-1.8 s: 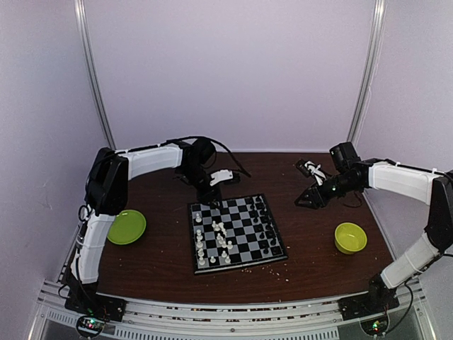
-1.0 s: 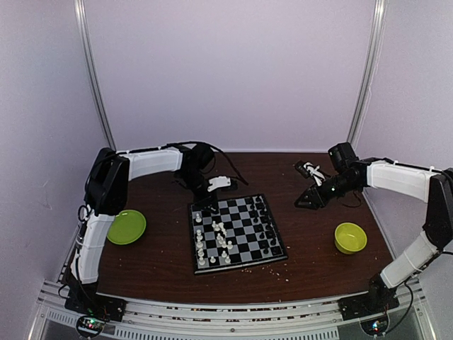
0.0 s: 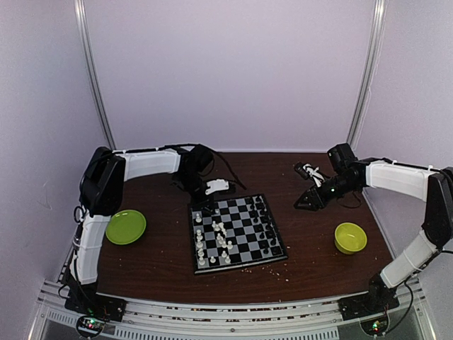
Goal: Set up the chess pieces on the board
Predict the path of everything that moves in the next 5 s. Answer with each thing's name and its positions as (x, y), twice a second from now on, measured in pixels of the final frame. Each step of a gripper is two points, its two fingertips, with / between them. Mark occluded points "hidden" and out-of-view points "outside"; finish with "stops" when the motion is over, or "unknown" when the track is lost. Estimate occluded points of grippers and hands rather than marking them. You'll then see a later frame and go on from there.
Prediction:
white pawn: hidden hidden (228, 187) hidden hidden (239, 191) (239, 218) (240, 230) hidden hidden hidden
left gripper: (211, 214)/(214, 212) (218, 203)/(220, 201) (225, 192)/(226, 189) (236, 190)/(237, 188) (236, 191)/(237, 189) (220, 205)/(226, 199) (195, 196)/(202, 190) (193, 196)/(200, 190) (189, 198)/(195, 191) (178, 194)/(184, 187) (170, 191)/(176, 184)
right gripper: (294, 205)/(296, 208) (275, 189)/(277, 193) (256, 173)/(258, 178) (239, 181)/(241, 187) (236, 186)/(237, 189) (238, 188)/(240, 190) (237, 216)/(241, 218) (238, 228)/(241, 229) (222, 227)/(226, 228) (215, 241)/(219, 242) (210, 251)/(214, 252)

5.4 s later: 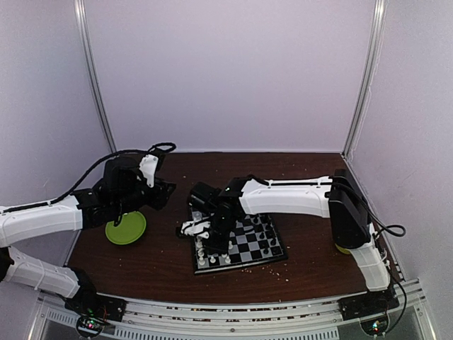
white bishop: hidden hidden (222, 228) (222, 228) (222, 228) (224, 228) (226, 227) (227, 226) (230, 225) (238, 208) (242, 193)
left gripper: (171, 192)/(176, 185) (172, 195)/(178, 187) (185, 201)/(191, 194) (215, 213)/(222, 209) (218, 227)/(226, 224) (219, 229)/(226, 226) (222, 229)/(226, 226) (223, 228)/(226, 225) (226, 227)/(229, 224) (235, 211)/(236, 207) (240, 195)/(241, 192)
right gripper: (210, 251)/(214, 252) (214, 238)/(219, 240) (231, 226)/(236, 229) (265, 215)/(269, 219) (274, 213)/(277, 216) (274, 213)/(277, 216) (274, 214)/(277, 217) (275, 215)/(277, 218) (278, 208)/(281, 211) (279, 187)/(282, 190) (264, 179)/(266, 184)

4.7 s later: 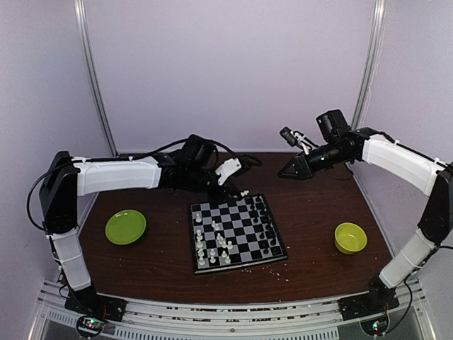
white bishop: (243, 194) (242, 191) (243, 190) (244, 189) (245, 188) (237, 192) (205, 206) (197, 215) (197, 223) stops
left gripper: (240, 197)/(241, 193) (240, 194)/(241, 191) (240, 193)/(241, 189) (241, 194)/(242, 189) (240, 196)/(242, 189) (218, 191)/(224, 185) (165, 161)/(170, 156) (157, 158)/(162, 152) stops
right gripper: (277, 174)/(280, 177) (251, 185)/(254, 190) (244, 188)/(246, 192) (245, 187)/(247, 190) (245, 186)/(247, 189) (237, 188)/(239, 191) (204, 203)/(207, 205) (195, 212)/(199, 214) (196, 219)/(200, 221) stops

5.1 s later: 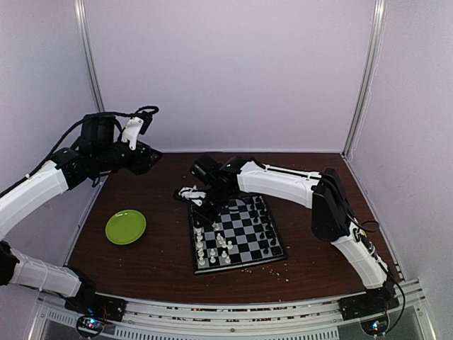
white pawn: (214, 224) (214, 224) (214, 224) (214, 224) (214, 224) (214, 224) (213, 218) (203, 205) (205, 205) (205, 205) hidden
left gripper: (158, 159)/(163, 153) (164, 166)/(169, 160) (200, 203)/(207, 199) (208, 217)/(215, 213) (211, 224)/(217, 220) (212, 224)/(215, 222) (212, 217)/(215, 215) (202, 204)/(206, 203) (204, 205)/(208, 204) (208, 207)/(214, 204) (215, 228)/(222, 225)
right gripper: (195, 219)/(201, 222) (210, 204)/(216, 208) (292, 198)/(295, 202) (298, 191)/(300, 195) (299, 190)/(300, 193) (299, 190)/(300, 194) (298, 192)/(299, 196) (298, 194)/(299, 198) stops

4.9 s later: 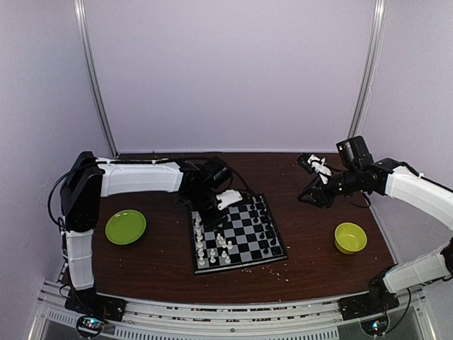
white pawn: (217, 227) hidden hidden hidden hidden hidden hidden hidden hidden (206, 212) hidden
left gripper: (215, 228)/(222, 225) (215, 230)/(222, 227) (215, 230)/(220, 228) (214, 231)/(218, 229) (210, 225)/(213, 223) (203, 213)/(207, 212) (204, 213)/(207, 212) (205, 215)/(208, 214) (205, 213)/(211, 211) (212, 215)/(218, 212) (215, 233)/(222, 230)

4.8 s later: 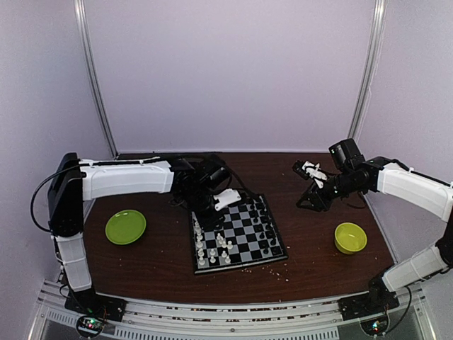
white pawn: (219, 237) (219, 237) (219, 237) (219, 237) (213, 228) hidden hidden hidden (206, 220) hidden hidden
left gripper: (216, 230)/(222, 227) (215, 236)/(221, 233) (217, 237)/(221, 234) (218, 237)/(222, 235) (212, 228)/(216, 227) (208, 223)/(211, 222) (206, 221)/(209, 220) (205, 218)/(210, 216) (215, 214)/(221, 212) (224, 224)/(231, 221) (222, 239)/(229, 236)

